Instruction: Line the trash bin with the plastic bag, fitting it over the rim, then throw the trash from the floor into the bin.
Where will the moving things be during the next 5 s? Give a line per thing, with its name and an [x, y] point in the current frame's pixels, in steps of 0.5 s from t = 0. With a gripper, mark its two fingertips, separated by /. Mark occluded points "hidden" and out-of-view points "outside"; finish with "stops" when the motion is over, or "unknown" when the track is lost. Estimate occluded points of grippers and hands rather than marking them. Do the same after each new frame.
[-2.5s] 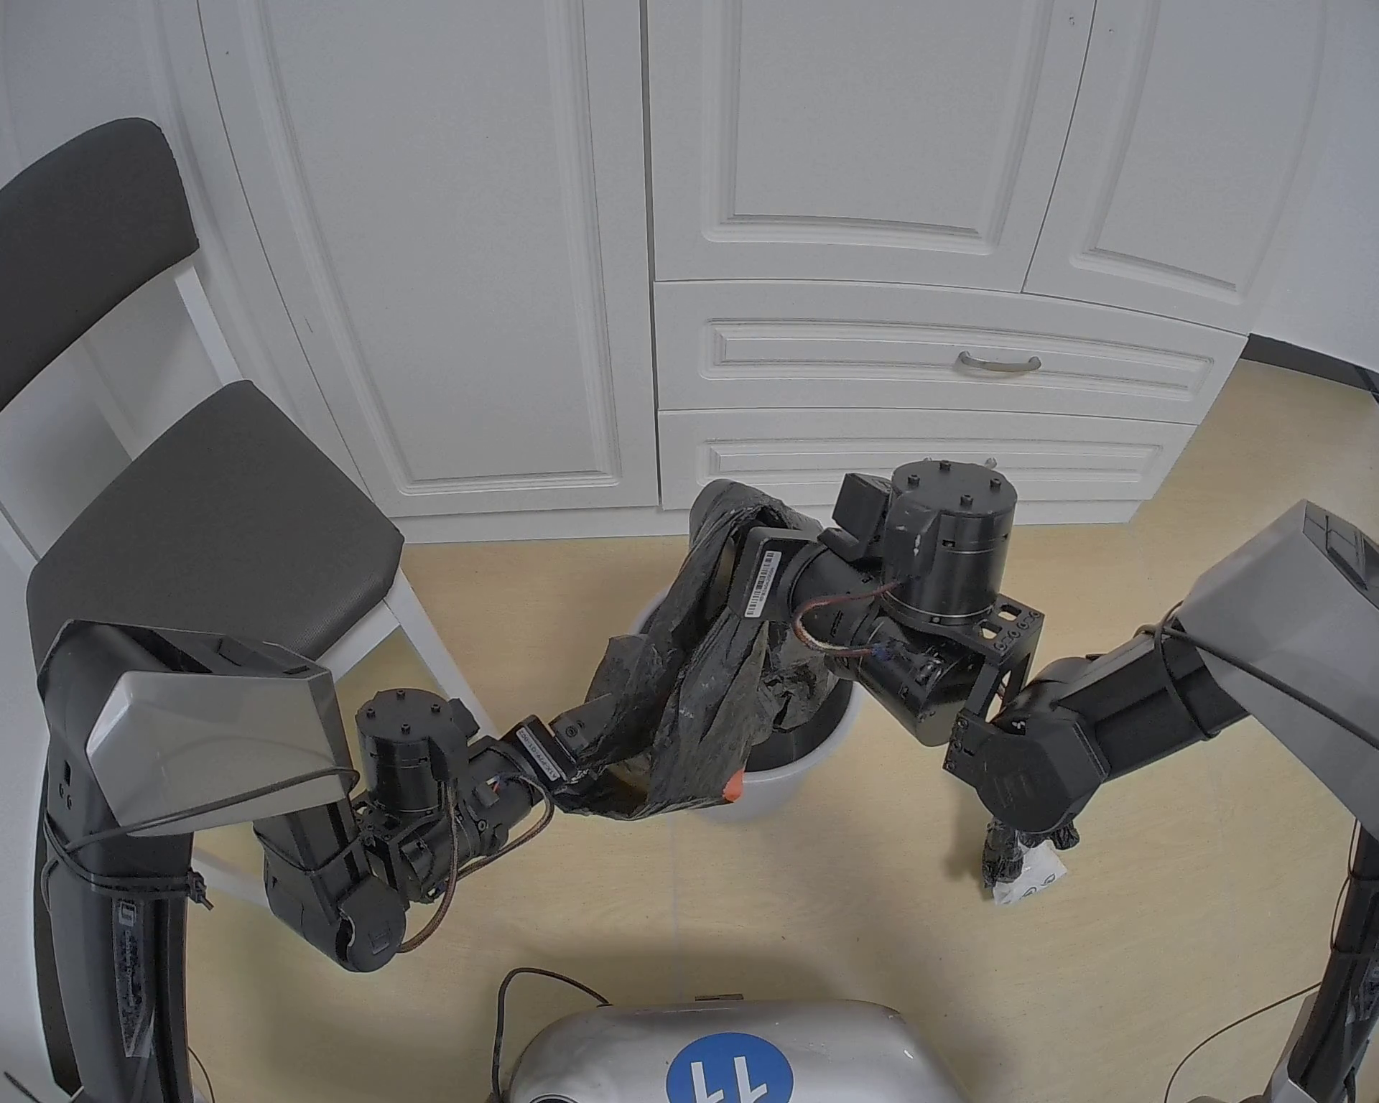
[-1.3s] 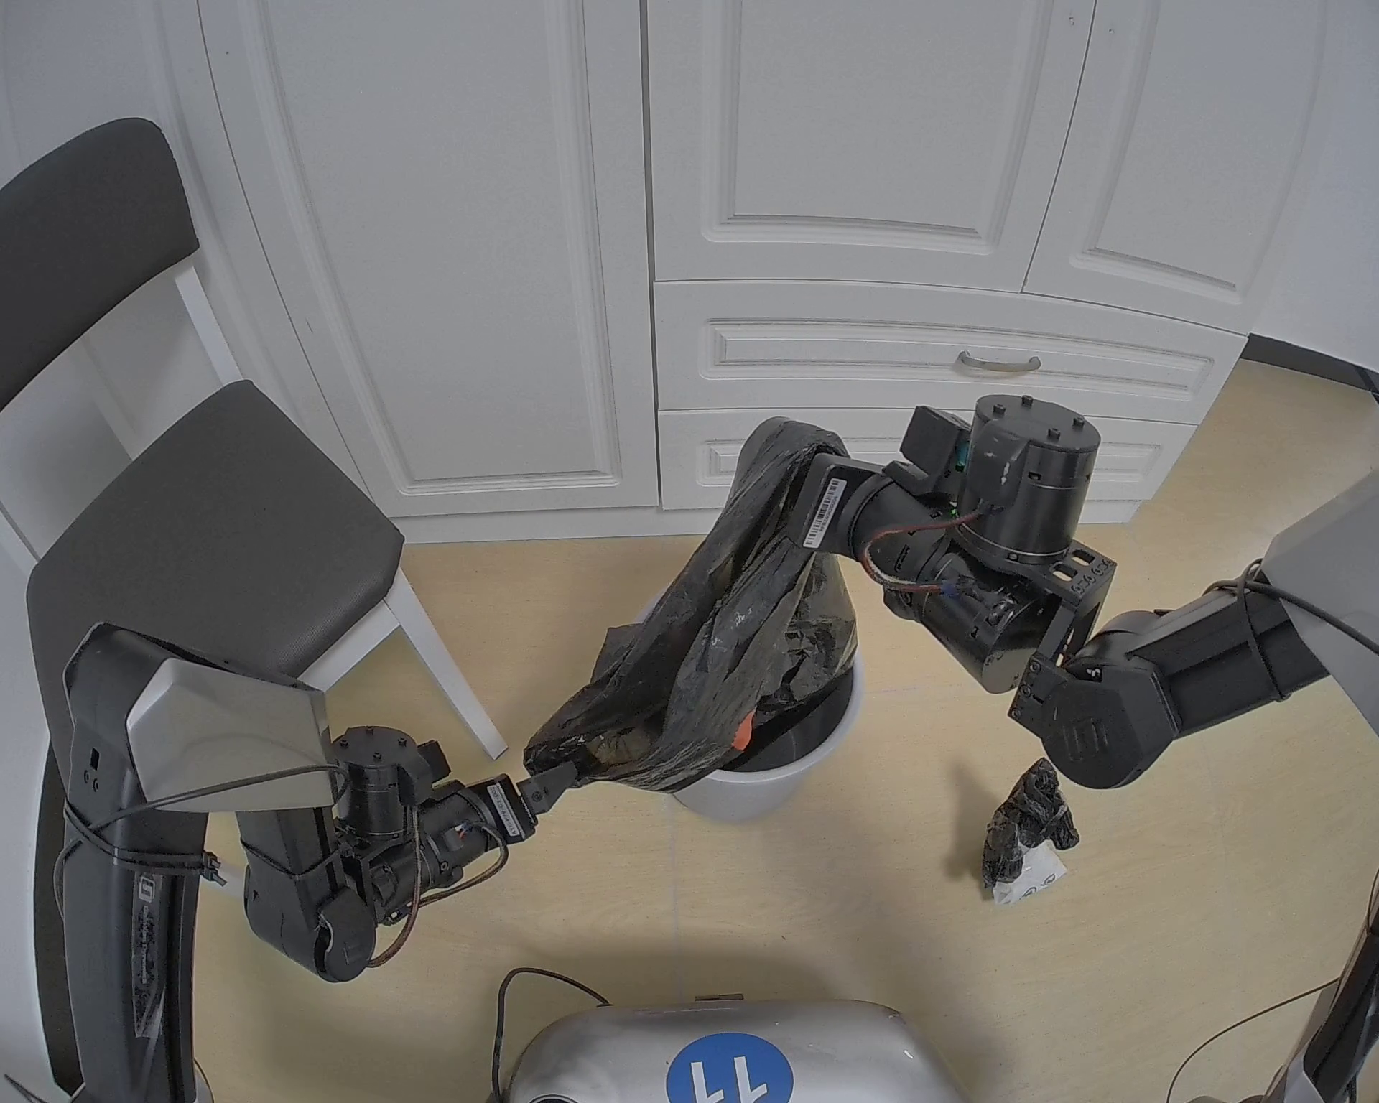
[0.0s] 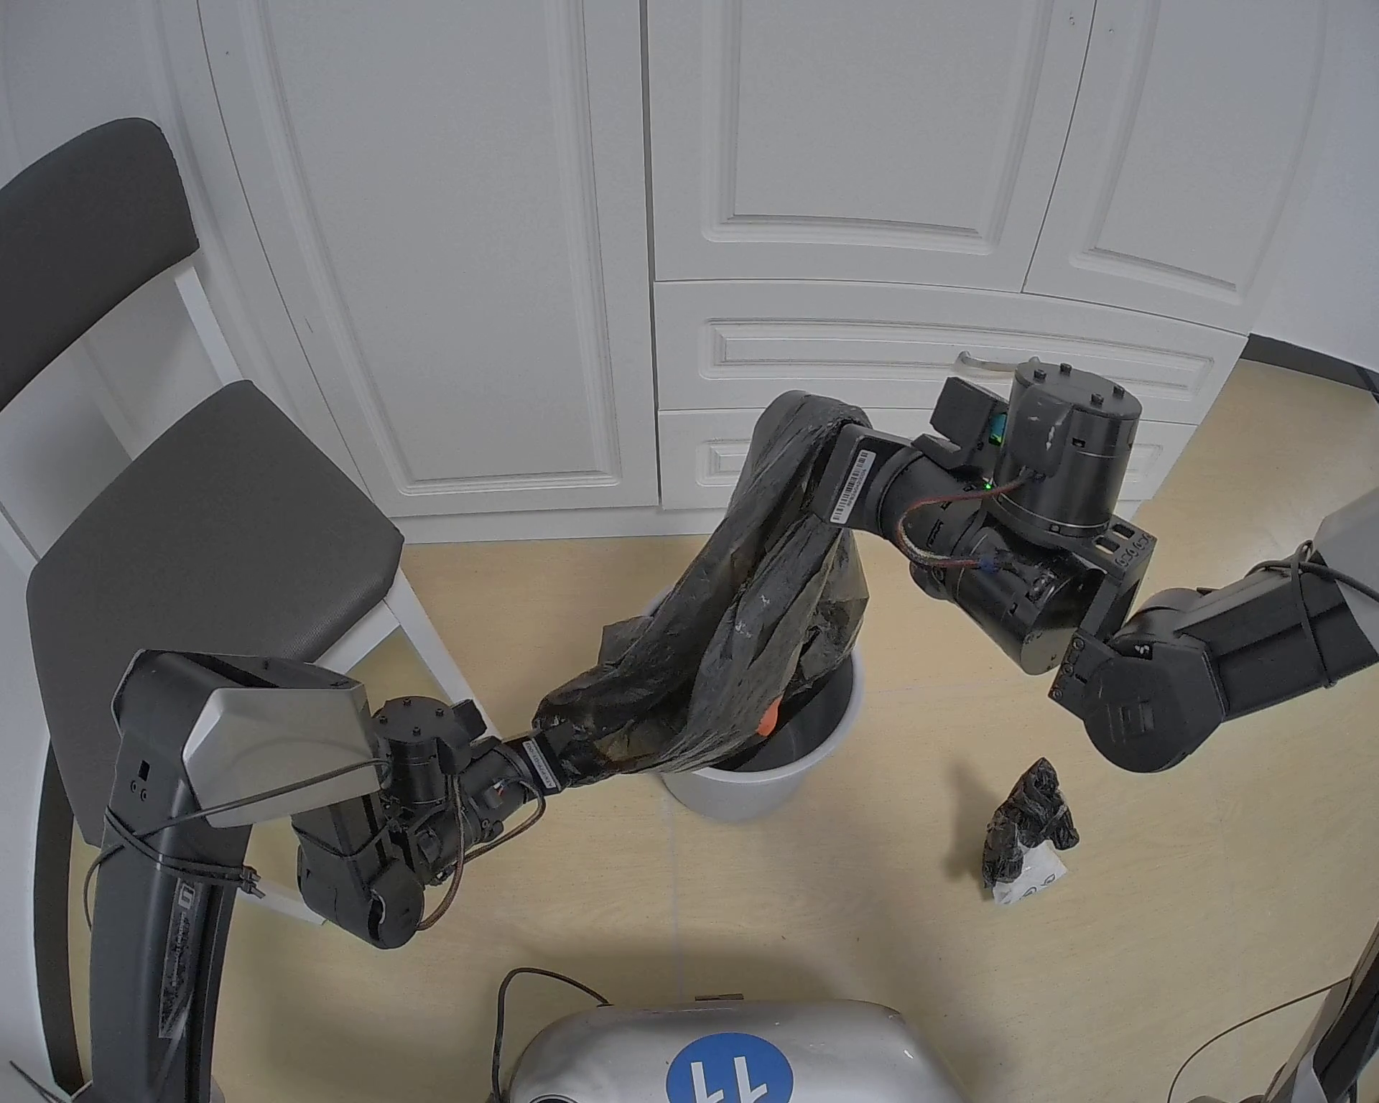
black plastic bag: [720, 610] [716, 681] stops
robot's left gripper: [560, 728]/[569, 725] [554, 734]/[559, 733] [597, 730]/[601, 729] [602, 734]/[606, 733] [588, 750]/[647, 742] [582, 760]/[657, 751] [603, 747]/[677, 741] [604, 760]/[678, 754] [603, 766]/[678, 761] [615, 761]/[691, 759] [614, 764]/[690, 763]
robot's right gripper: [827, 429]/[833, 430] [809, 526]/[815, 526] [705, 635]/[711, 634] [663, 638]/[669, 638] [654, 630]/[660, 630] [662, 626]/[668, 626] [687, 601]/[692, 602] [672, 613]/[678, 614] [661, 626]/[666, 627] [609, 665]/[615, 665] [641, 648]/[646, 649]

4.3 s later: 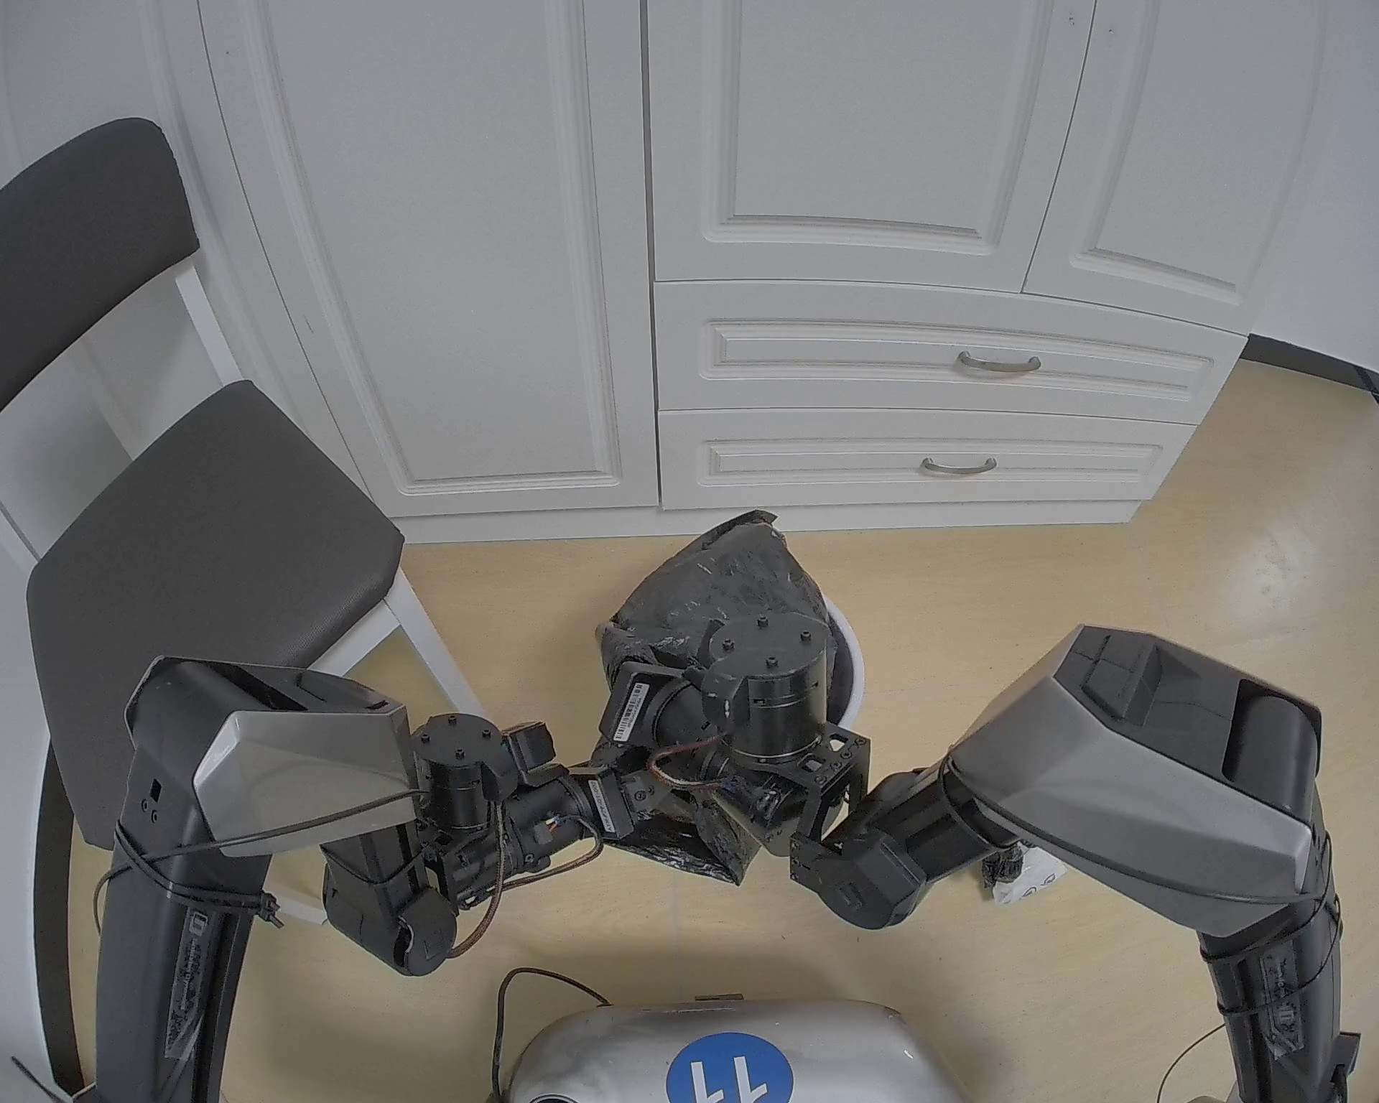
black plastic bag: [713, 687] [715, 688] [715, 689] [711, 685] [710, 682] [709, 680] [713, 674] [726, 652] stops
robot's left gripper: [611, 760]/[687, 758] [612, 766]/[688, 764] [619, 762]/[696, 760] [661, 761]/[666, 761] [657, 757]/[661, 757] [654, 746]/[658, 746] [648, 707]/[653, 707] [671, 666]/[676, 666] [687, 654]/[692, 654] [696, 646]/[701, 645] [665, 652]/[670, 651]
robot's right gripper: [619, 657]/[624, 658] [640, 647]/[645, 648] [620, 663]/[625, 664] [616, 665]/[621, 666] [612, 664]/[672, 670] [664, 633]/[771, 628] [772, 619]/[874, 605] [840, 563]/[931, 564] [805, 583]/[888, 595] [810, 667]/[893, 670] [803, 678]/[888, 679]

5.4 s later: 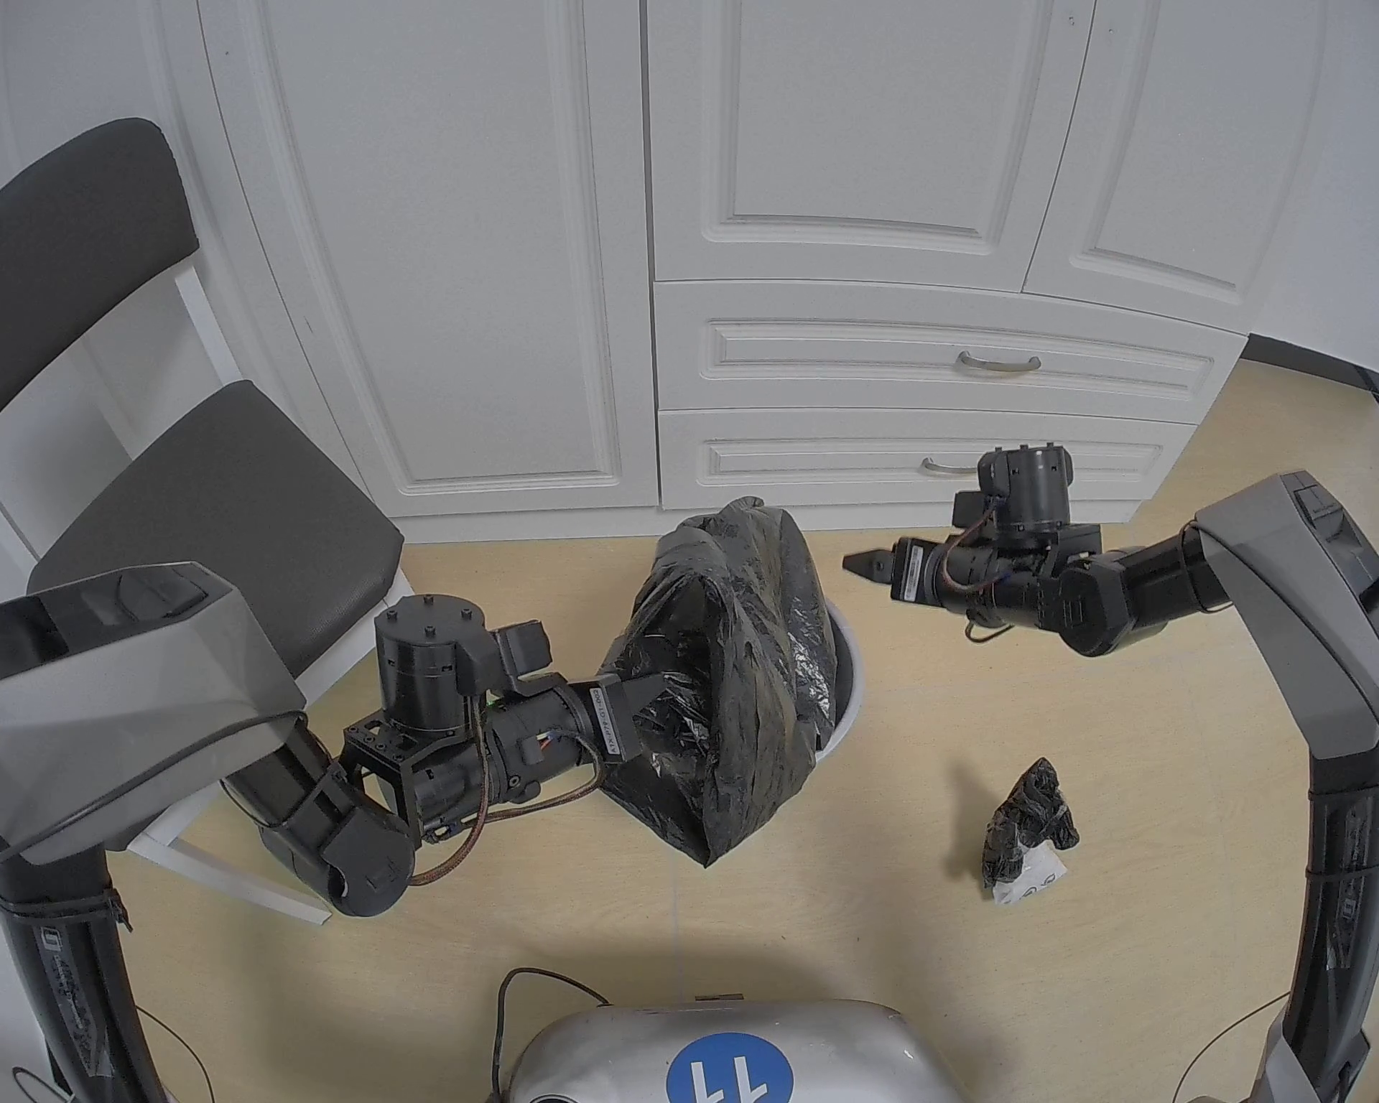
black plastic bag: [722, 681] [722, 690] [721, 707] [716, 719] [712, 696] [730, 683] [748, 671] [759, 662] [760, 660] [754, 662] [749, 665]
robot's left gripper: [655, 680]/[660, 679] [662, 687]/[667, 687] [657, 692]/[663, 692] [648, 697]/[653, 697] [647, 646]/[651, 645] [663, 541]/[668, 539] [720, 593]/[726, 591] [720, 662]/[725, 660] [689, 659]/[756, 643] [610, 696]/[722, 694] [571, 687]/[676, 708]
robot's right gripper: [847, 564]/[928, 577] [799, 541]/[871, 569] [782, 636]/[857, 644] [788, 683]/[865, 674] [818, 608]/[896, 612] [825, 591]/[902, 602] [862, 571]/[940, 585] [862, 563]/[941, 577] [857, 568]/[939, 577] [808, 610]/[898, 589] [772, 619]/[863, 603]

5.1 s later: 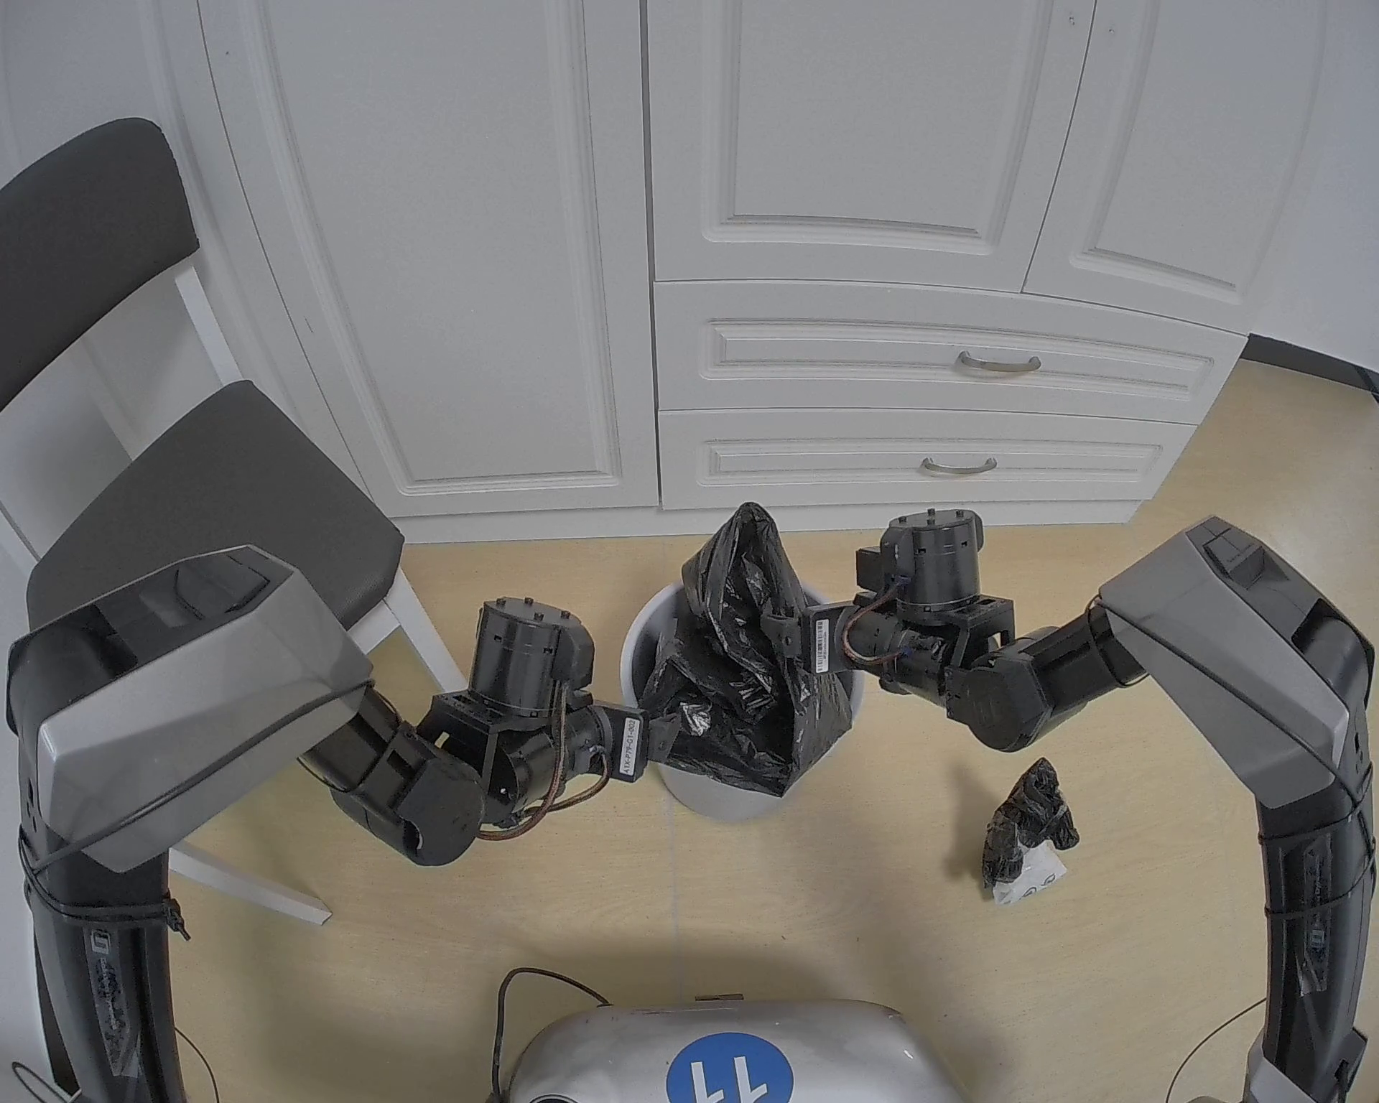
black plastic bag: [748, 666] [751, 665] [754, 664] [758, 667] [767, 684] [776, 701] [774, 716] stops
robot's left gripper: [569, 697]/[673, 719] [582, 703]/[684, 729] [624, 689]/[660, 700] [622, 682]/[628, 683] [591, 696]/[597, 698] [580, 712]/[586, 714] [598, 722]/[604, 724] [588, 746]/[594, 747] [592, 740]/[597, 741] [594, 747]/[600, 747] [596, 752]/[602, 753]
robot's right gripper: [767, 621]/[858, 605] [807, 611]/[811, 610] [818, 600]/[823, 599] [862, 646]/[867, 645] [906, 664]/[911, 662] [905, 709]/[910, 707] [888, 743]/[893, 740] [848, 777]/[932, 727] [866, 742]/[960, 667] [782, 770]/[813, 644] [792, 794]/[813, 678]

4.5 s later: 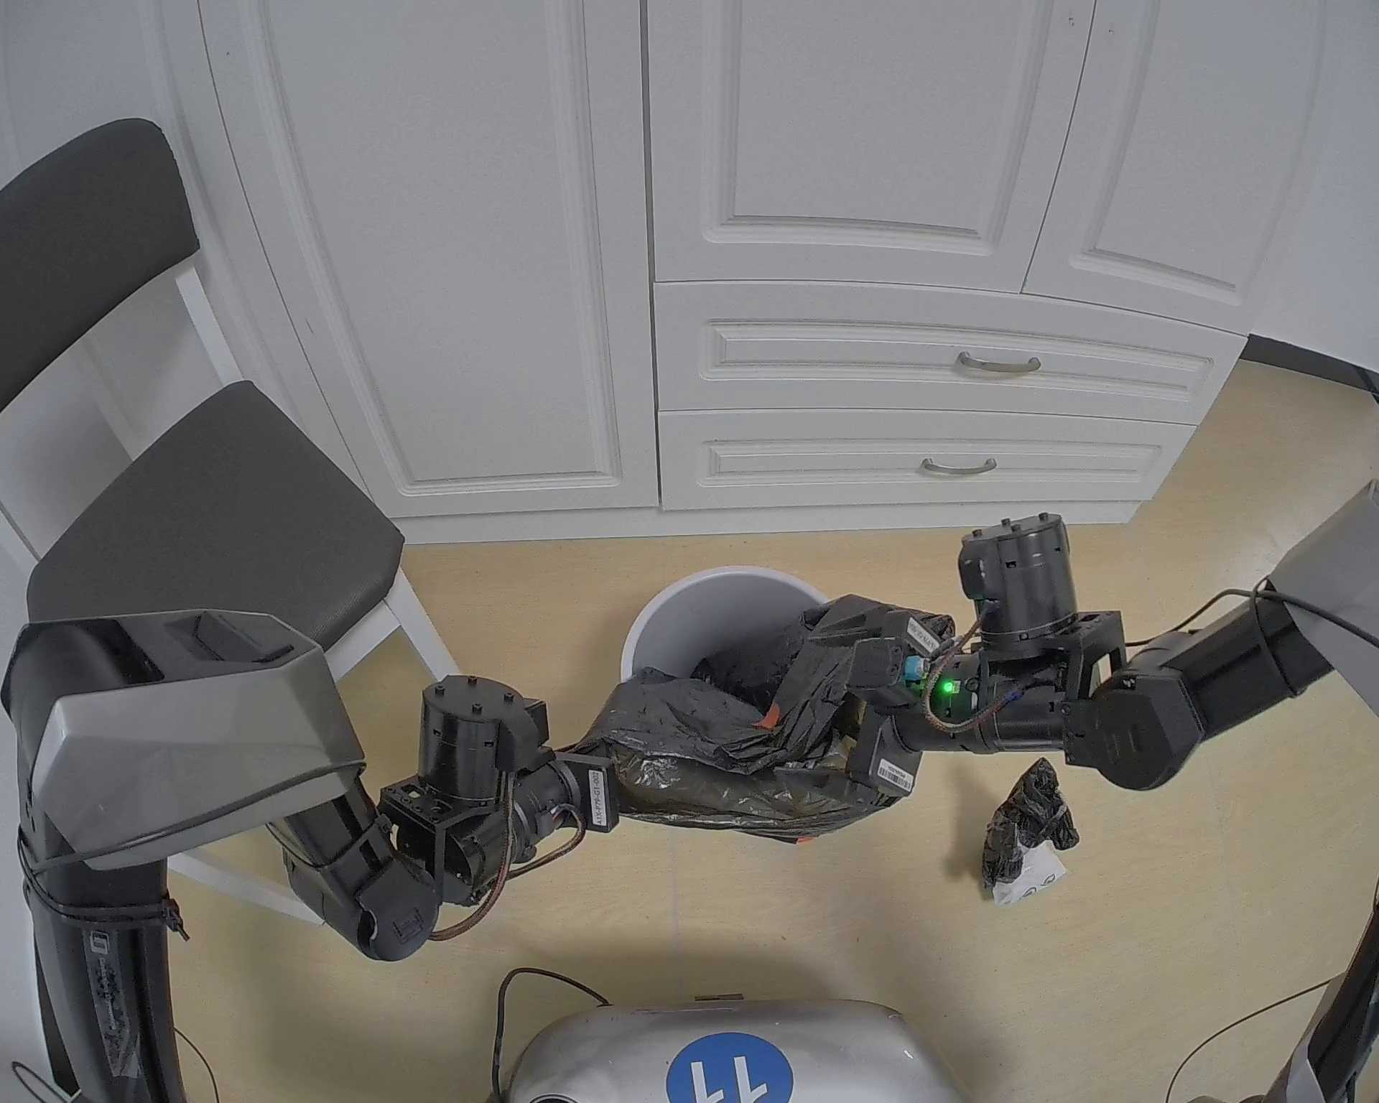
robot's left gripper: [594, 747]/[600, 747] [596, 752]/[602, 753] [597, 746]/[602, 747] [592, 743]/[598, 744] [591, 728]/[596, 728] [597, 688]/[602, 688] [594, 724]/[600, 725] [579, 765]/[606, 770] [543, 758]/[646, 795] [630, 687]/[736, 734] [681, 698]/[760, 736]
robot's right gripper: [782, 770]/[813, 644] [792, 794]/[813, 678] [786, 811]/[803, 701] [787, 736]/[788, 731] [776, 604]/[778, 599] [770, 567]/[774, 561] [764, 684]/[817, 591] [801, 764]/[844, 657] [782, 803]/[833, 705] [784, 806]/[840, 708] [806, 783]/[866, 685]

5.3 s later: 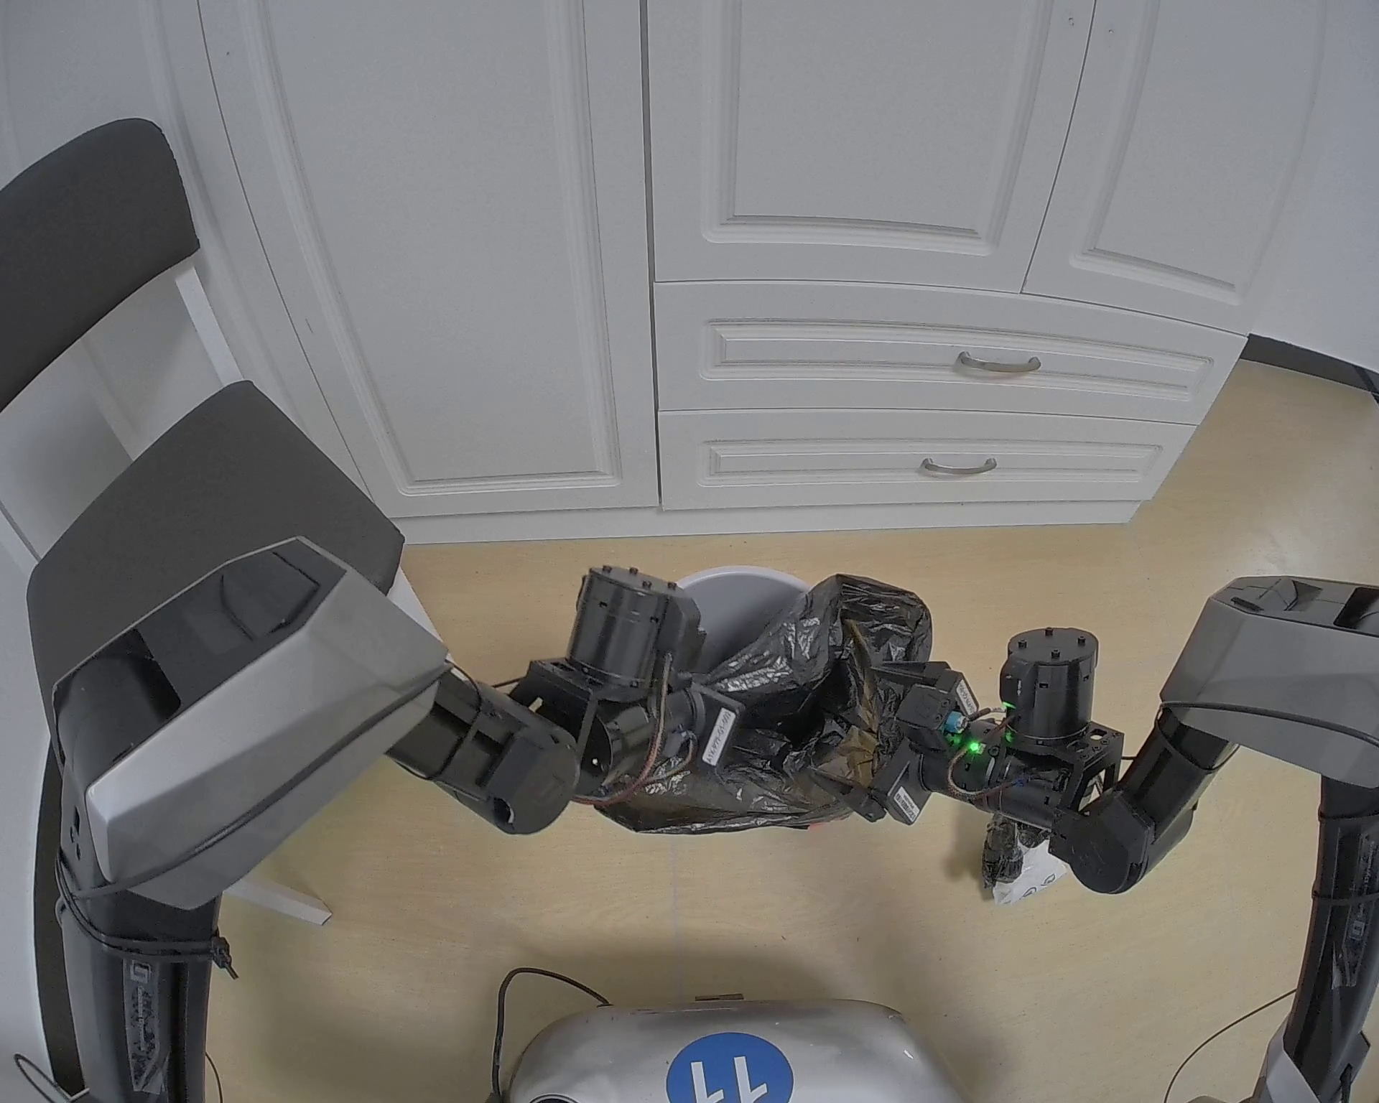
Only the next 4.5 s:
black plastic bag: [771, 711] [747, 684] [741, 670] [728, 664] [730, 651] [726, 646] [728, 660] [727, 666] [724, 667] [717, 678]
robot's left gripper: [703, 687]/[709, 690] [629, 600]/[634, 602] [615, 565]/[621, 566] [597, 565]/[603, 566] [594, 536]/[599, 537] [582, 529]/[588, 529] [558, 562]/[616, 573] [508, 628]/[610, 651] [498, 702]/[599, 702] [466, 728]/[562, 728]
robot's right gripper: [813, 770]/[874, 674] [809, 782]/[867, 689] [809, 797]/[865, 707] [808, 803]/[864, 713] [809, 798]/[865, 708] [809, 796]/[865, 706] [813, 785]/[870, 695] [824, 716]/[899, 651] [864, 647]/[950, 613] [856, 676]/[943, 639]

